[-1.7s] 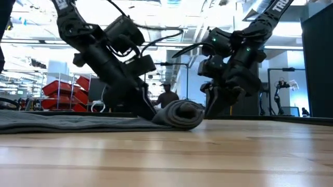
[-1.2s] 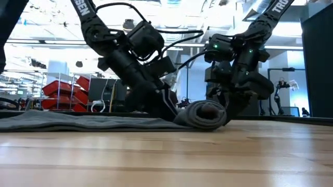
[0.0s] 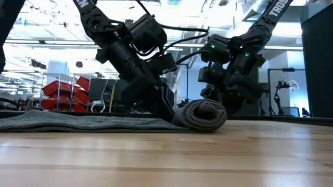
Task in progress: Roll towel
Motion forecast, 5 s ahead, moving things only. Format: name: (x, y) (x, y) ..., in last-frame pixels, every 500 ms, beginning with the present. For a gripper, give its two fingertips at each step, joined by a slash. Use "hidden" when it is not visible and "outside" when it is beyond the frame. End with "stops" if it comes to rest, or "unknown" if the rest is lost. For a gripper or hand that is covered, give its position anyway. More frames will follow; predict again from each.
grey towel: (120, 121) (119, 120) (119, 120) (116, 119) (112, 118) (107, 118) (98, 117) (95, 118) (90, 118) stops
left gripper: (173, 123)/(176, 121) (171, 123)/(174, 120) (169, 122)/(172, 120) (157, 106)/(160, 104) (143, 85)/(146, 83) (130, 70)/(133, 67) (124, 74)/(127, 72) (126, 93)/(129, 91) (124, 113)/(128, 111) (124, 107)/(128, 105) (128, 98)/(132, 96)
right gripper: (215, 124)/(212, 122) (210, 122)/(206, 120) (204, 119)/(200, 117) (197, 120)/(194, 118) (190, 122)/(187, 120) (183, 122)/(180, 120) (177, 117)/(174, 114) (171, 124)/(168, 122) (168, 119)/(165, 117) (152, 103)/(149, 101) (143, 102)/(140, 99)

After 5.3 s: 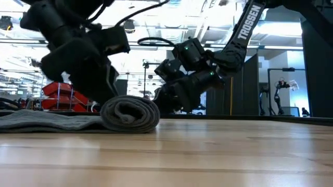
left gripper: (120, 110)/(124, 107) (119, 113)/(123, 110) (112, 101)/(116, 99) (85, 110)/(92, 106) (60, 129)/(71, 123) (48, 131)/(61, 124) (63, 113)/(72, 108) (82, 110)/(91, 107) (100, 114)/(110, 110) (110, 116)/(121, 113) (114, 119)/(124, 116)
right gripper: (145, 113)/(143, 111) (130, 111)/(128, 108) (124, 93)/(121, 90) (110, 92)/(106, 88) (104, 119)/(98, 114) (109, 121)/(101, 116) (139, 86)/(136, 82) (154, 94)/(151, 90) (163, 114)/(160, 111) (166, 127)/(163, 123) (158, 127)/(155, 124)

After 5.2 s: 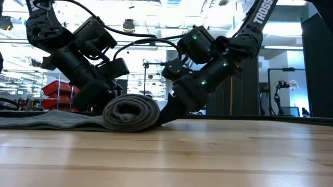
grey towel: (94, 118) (95, 118) (95, 117) (94, 118) (92, 116) (92, 116) (86, 113) (81, 111) (78, 110) (76, 111) (70, 112)
left gripper: (118, 119)/(127, 116) (118, 119)/(127, 116) (118, 119)/(127, 116) (118, 119)/(127, 116) (117, 117)/(126, 114) (120, 112)/(127, 109) (114, 92)/(120, 90) (109, 73)/(113, 71) (112, 78)/(115, 75) (106, 98)/(109, 95) (92, 107)/(97, 104)
right gripper: (153, 127)/(151, 124) (159, 127)/(156, 124) (163, 116)/(161, 114) (156, 127)/(153, 124) (146, 121)/(144, 118) (146, 120)/(143, 117) (142, 113)/(139, 110) (138, 107)/(135, 104) (135, 102)/(132, 98) (137, 105)/(134, 102) (134, 111)/(130, 108)

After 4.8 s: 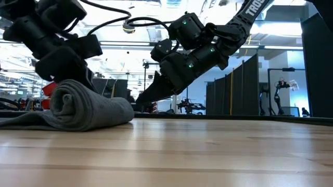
grey towel: (74, 111) (65, 112) (61, 113) (61, 113) (61, 113) (60, 112) (57, 112) (56, 116) (56, 119) (55, 116) (78, 117)
left gripper: (98, 105)/(102, 102) (82, 111)/(90, 108) (76, 113)/(84, 110) (75, 113)/(84, 110) (75, 113)/(84, 110) (83, 105)/(90, 103) (80, 92)/(86, 89) (64, 106)/(76, 102) (55, 119)/(71, 115) (71, 77)/(80, 74) (100, 77)/(106, 75)
right gripper: (138, 105)/(135, 102) (127, 120)/(124, 117) (121, 116)/(118, 113) (108, 108)/(106, 104) (95, 102)/(93, 99) (96, 97)/(93, 94) (91, 100)/(88, 97) (91, 109)/(88, 105) (105, 104)/(103, 101) (137, 81)/(135, 78) (166, 94)/(163, 90)

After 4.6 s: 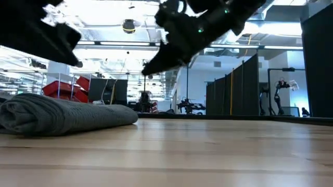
grey towel: (55, 115) (83, 117) (112, 118) (123, 119) (123, 119) (121, 119) (120, 119) (122, 118) (124, 116) (126, 115) (132, 118)
left gripper: (74, 66)/(82, 63) (106, 80)/(112, 78) (139, 95)/(143, 92) (147, 105)/(153, 103) (139, 113)/(148, 110) (133, 114)/(143, 112) (126, 116)/(138, 113) (130, 118)/(142, 115) (134, 120)/(146, 117) (138, 122)/(150, 118) (138, 122)/(150, 118)
right gripper: (145, 76)/(142, 73) (172, 98)/(169, 94) (199, 120)/(196, 116) (208, 129)/(204, 125) (203, 130)/(199, 126) (197, 130)/(194, 126) (192, 130)/(188, 126) (189, 124)/(185, 121) (186, 119)/(182, 115) (183, 113)/(180, 110) (196, 127)/(193, 123)

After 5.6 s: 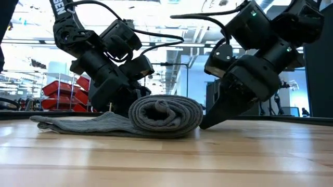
grey towel: (133, 119) (132, 119) (128, 119) (104, 114) (106, 118) (115, 119) (126, 119) (122, 115) (112, 114) (114, 115) (116, 117)
left gripper: (138, 122)/(150, 118) (138, 122)/(150, 118) (140, 112)/(149, 109) (127, 86)/(133, 84) (117, 97)/(123, 94) (124, 119)/(134, 116) (134, 126)/(145, 122) (134, 125)/(146, 121) (124, 121)/(136, 117) (119, 117)/(131, 113) (126, 107)/(137, 105)
right gripper: (202, 130)/(199, 126) (192, 131)/(188, 128) (190, 130)/(186, 126) (164, 97)/(160, 94) (180, 123)/(176, 119) (188, 130)/(184, 126) (189, 125)/(185, 122) (176, 115)/(173, 111) (168, 105)/(165, 102) (169, 105)/(166, 102) (173, 111)/(170, 108)

